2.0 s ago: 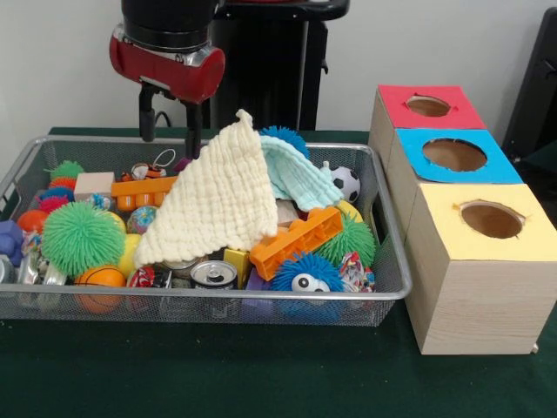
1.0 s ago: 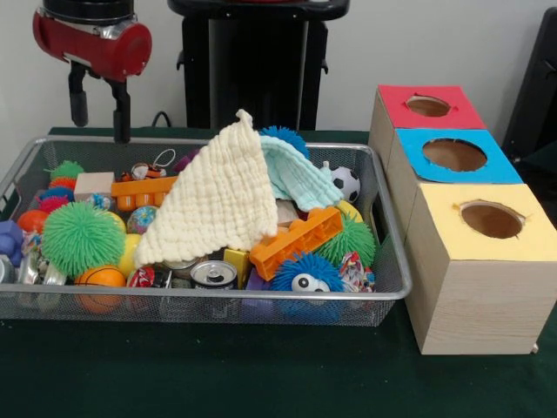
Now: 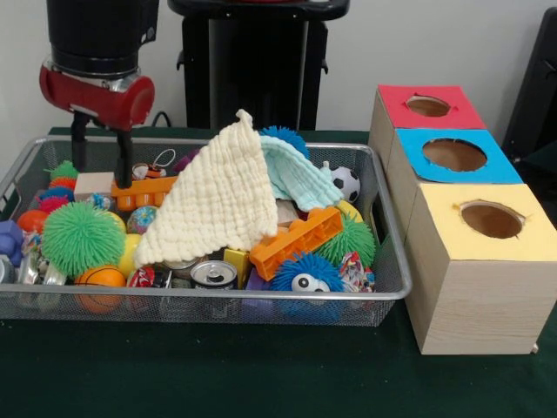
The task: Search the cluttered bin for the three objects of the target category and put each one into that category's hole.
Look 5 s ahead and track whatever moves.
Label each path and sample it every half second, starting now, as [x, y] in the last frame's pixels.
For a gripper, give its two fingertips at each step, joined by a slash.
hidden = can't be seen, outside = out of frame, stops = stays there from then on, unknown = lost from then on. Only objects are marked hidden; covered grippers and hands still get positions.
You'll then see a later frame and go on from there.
gripper: [109, 185]/[77, 173] [94, 210]/[63, 198] [99, 216]/[68, 205] [101, 215]/[70, 205] [102, 214]/[71, 204] [105, 216]/[73, 206] [109, 217]/[78, 207] [114, 217]/[82, 207] [99, 210]/[70, 201] [99, 193]/[70, 183] [110, 197]/[81, 188]

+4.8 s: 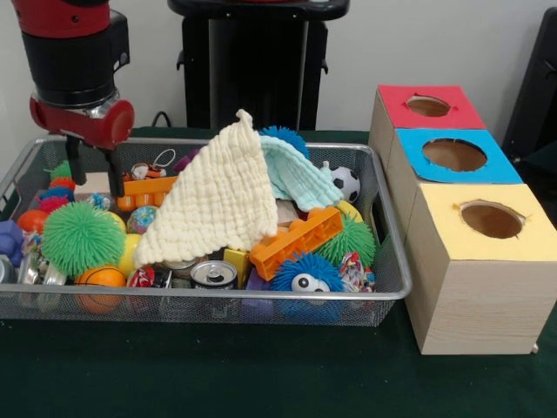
yellow ball: [104, 233] [104, 233] [104, 233] [103, 234] [102, 234] [101, 234] [102, 232] [109, 223] [113, 212] [112, 199] [109, 209]
gripper: [106, 193]/[77, 184] [112, 202]/[83, 193] [116, 217]/[87, 209] [114, 227]/[83, 219] [113, 228]/[82, 220] [109, 223]/[80, 215] [100, 217]/[93, 215] [108, 213]/[101, 210] [116, 198]/[109, 196] [111, 185]/[104, 182] [126, 167]/[121, 165]

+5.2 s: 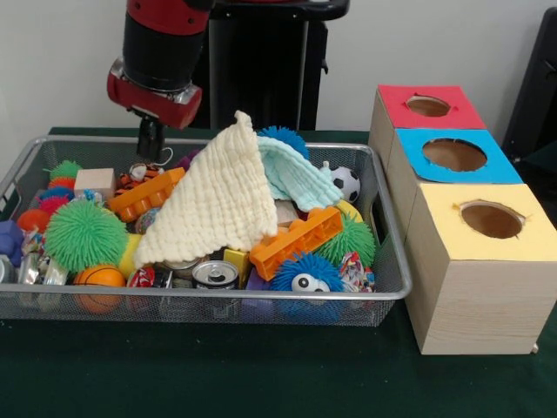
yellow ball: [105, 229] [111, 221] [114, 222] [111, 224] [104, 227] stops
orange toy brick: [147, 194] [149, 193] [149, 193] [145, 195] [133, 196] [125, 192] [114, 185] [117, 188] [117, 189] [123, 199] [122, 199]
wooden cube: [95, 185] [95, 185] [95, 185] [91, 184] [83, 183] stops
tiger plush toy: [138, 179] [138, 179] [138, 179] [137, 179] [137, 176] [145, 170] stops
gripper: [150, 155]/[150, 155] [185, 152]/[185, 152] [183, 156]/[176, 154] [161, 166]/[132, 156] [141, 183]/[112, 173] [114, 210]/[84, 200] [80, 182]/[52, 169] [80, 151]/[53, 137] [99, 164]/[72, 152] [112, 179]/[84, 169] [110, 179]/[82, 168]

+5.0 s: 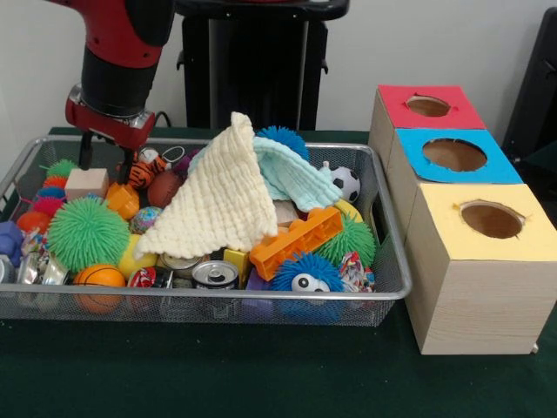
yellow ball: [104, 227] [104, 227] [104, 227] [105, 229] [104, 233] [104, 234] [104, 235] [104, 236] [105, 237] [112, 239] [118, 239]
orange toy brick: [122, 199] [121, 199] [119, 198] [116, 195] [114, 200] [114, 201] [113, 199] [113, 196] [113, 194] [129, 194] [147, 194]
wooden cube: [86, 185] [86, 185] [86, 185] [85, 185] [85, 185] [86, 185] [85, 185] [85, 186] [84, 186] [87, 191] [90, 195]
tiger plush toy: [143, 171] [142, 171] [140, 170] [138, 171] [135, 178] [132, 181] [132, 180] [133, 180] [133, 180] hidden [133, 180]
gripper: [110, 179]/[82, 168] [109, 179]/[81, 168] [102, 177]/[74, 166] [91, 175]/[63, 163] [93, 184]/[65, 173] [97, 189]/[71, 178] [90, 189]/[63, 177] [100, 196]/[74, 185] [99, 201]/[72, 191] [98, 211]/[70, 202] [110, 222]/[81, 214]

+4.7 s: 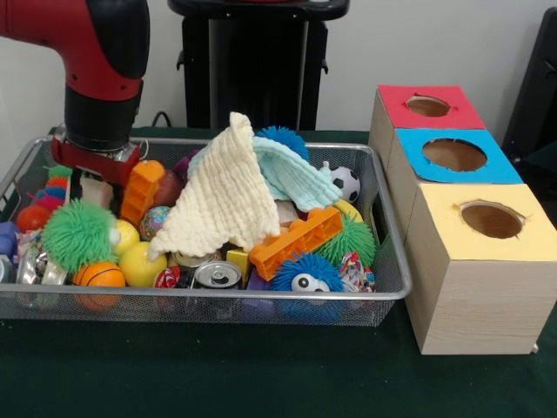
gripper: [104, 219]/[75, 210] [113, 214]/[84, 206] [115, 207]/[86, 198] [127, 234]/[95, 227] [118, 244]/[86, 236] [112, 241]/[81, 233] [107, 233]/[75, 225] [93, 212]/[62, 203] [89, 201]/[58, 192] [99, 209]/[69, 200] [109, 213]/[80, 205]

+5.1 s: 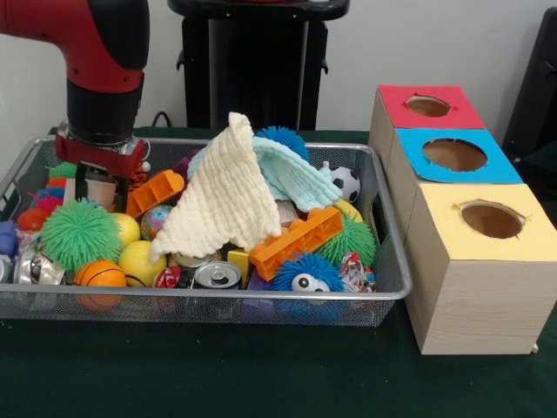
yellow ball: [118, 232] [117, 230] [114, 225] [105, 227] hidden hidden hidden hidden hidden hidden hidden
green spiky ball: [81, 235] [82, 234] [84, 233] [94, 233] [104, 233] [107, 233] stops
gripper: [108, 212]/[80, 204] [107, 212]/[78, 204] [101, 212]/[73, 204] [84, 228]/[55, 219] [67, 236]/[37, 227] [65, 237]/[36, 227] [65, 237]/[36, 227] [65, 237]/[36, 227] [66, 237]/[37, 227] [67, 237]/[38, 227] [72, 237]/[43, 227]

